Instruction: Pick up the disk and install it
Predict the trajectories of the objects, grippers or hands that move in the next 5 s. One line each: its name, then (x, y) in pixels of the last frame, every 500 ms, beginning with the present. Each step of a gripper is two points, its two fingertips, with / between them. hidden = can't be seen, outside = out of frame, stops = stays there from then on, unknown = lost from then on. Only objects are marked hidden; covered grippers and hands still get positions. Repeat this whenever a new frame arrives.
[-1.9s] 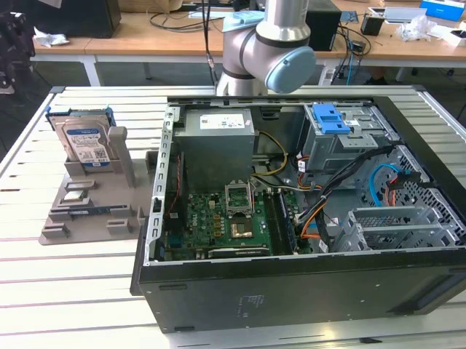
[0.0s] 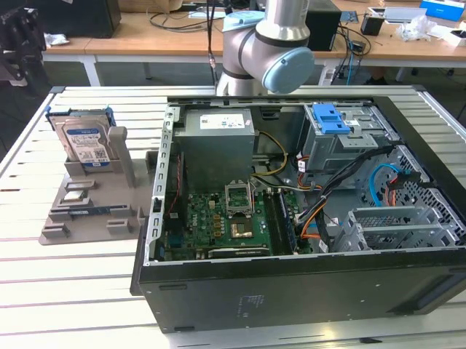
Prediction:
black robot gripper: (34, 97)/(44, 81) (37, 96)/(46, 80) (39, 95)/(48, 79) (41, 95)/(50, 79) (44, 96)/(53, 80) (48, 100)/(56, 84) (52, 105)/(60, 90) (55, 112)/(63, 97) (59, 118)/(66, 104) (63, 125)/(69, 110) (66, 132)/(72, 117)

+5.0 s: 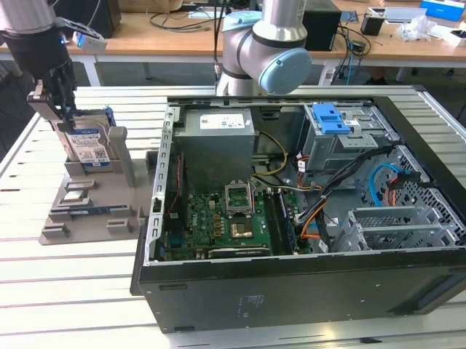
black robot gripper: (66, 132)/(72, 117) (68, 134)/(73, 120) (69, 136)/(74, 122) (70, 137)/(75, 124) (71, 137)/(74, 126) (71, 137)/(74, 127) (71, 137)/(74, 127) (71, 137)/(74, 127) (71, 137)/(74, 127) (70, 136)/(74, 126) (69, 133)/(72, 123)

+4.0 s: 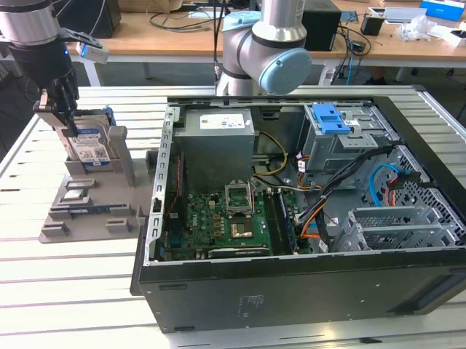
hard disk in blue caddy: (86, 139) (86, 138) (85, 135) (83, 130) (82, 125) (80, 121) (79, 118) (77, 113) (76, 109) (75, 105) (73, 99)
black robot gripper: (71, 137)/(74, 127) (70, 136)/(74, 126) (69, 133)/(72, 123) (66, 127)/(70, 117) (64, 122)/(68, 112) (62, 118)/(66, 107) (60, 113)/(64, 103) (57, 108)/(62, 98) (55, 104)/(59, 93) (53, 99)/(57, 89) (50, 93)/(55, 83)

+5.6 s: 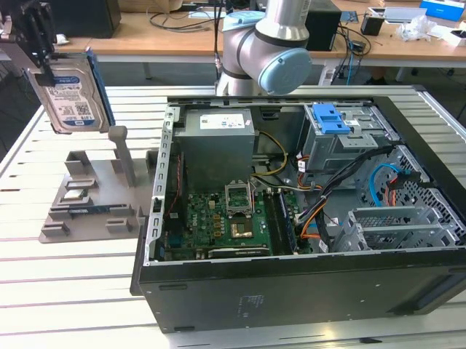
hard disk in blue caddy: (70, 92) (68, 87) (66, 82) (63, 74) (61, 69) (59, 63) (56, 56) (53, 48) (51, 41) (48, 33) (46, 26)
black robot gripper: (46, 86)/(51, 76) (43, 80)/(49, 70) (41, 75)/(46, 64) (37, 67)/(43, 57) (34, 61)/(40, 51) (31, 55)/(37, 45) (27, 47)/(33, 37) (23, 39)/(30, 29) (20, 31)/(27, 22) (15, 22)/(23, 13) (13, 15)/(21, 6)

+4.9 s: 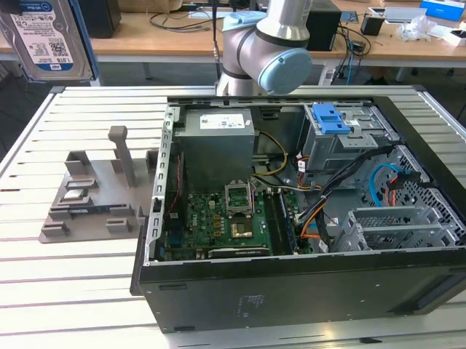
hard disk in blue caddy: (45, 26) (50, 26) (55, 26) (62, 25) (75, 25) (85, 25) (94, 25) (103, 25) (113, 25) (122, 25) (131, 25)
black robot gripper: (12, 15)/(20, 6) (17, 14)/(25, 6) (22, 14)/(30, 5) (30, 14)/(37, 5) (46, 14)/(52, 5) (56, 14)/(62, 5) (66, 14)/(72, 5) (76, 14)/(82, 5) (86, 14)/(91, 5) (96, 14)/(101, 5) (106, 14)/(111, 5)

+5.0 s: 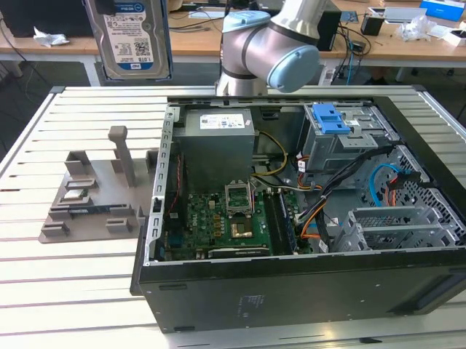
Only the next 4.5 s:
hard disk in blue caddy: (131, 25) (141, 25) (150, 25) (161, 25) (172, 25) (183, 25) (190, 25) (195, 25) (199, 26) (204, 28)
black robot gripper: (106, 14)/(111, 5) (117, 14)/(121, 5) (128, 14)/(132, 6) (140, 15)/(143, 6) (152, 15)/(155, 6) (165, 15)/(167, 6) (172, 15)/(174, 6) (177, 15)/(179, 6) (182, 15)/(183, 7) (187, 18)/(188, 8)

